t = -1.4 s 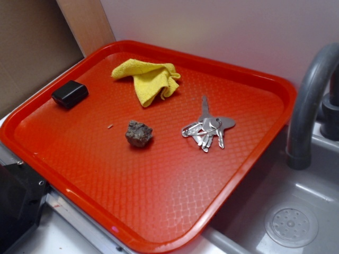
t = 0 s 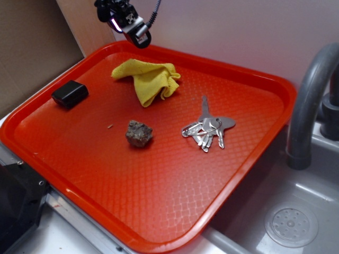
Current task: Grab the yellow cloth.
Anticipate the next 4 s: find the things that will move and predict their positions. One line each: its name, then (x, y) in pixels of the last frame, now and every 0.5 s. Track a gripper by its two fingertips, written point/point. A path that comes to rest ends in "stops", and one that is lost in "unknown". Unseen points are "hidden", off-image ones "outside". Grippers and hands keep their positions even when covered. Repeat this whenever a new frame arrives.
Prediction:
yellow cloth: (149, 79) (149, 79) (149, 80) (151, 82) (152, 80) (150, 70) (148, 61) (143, 34) (134, 24)
robot's right gripper: (126, 28)/(144, 39) (127, 27)/(145, 38) (145, 63)/(160, 80) (153, 72)/(164, 87) (157, 75)/(163, 84) (153, 72)/(157, 77) (152, 65)/(156, 70) (145, 9)/(149, 12) (140, 3)/(146, 5)

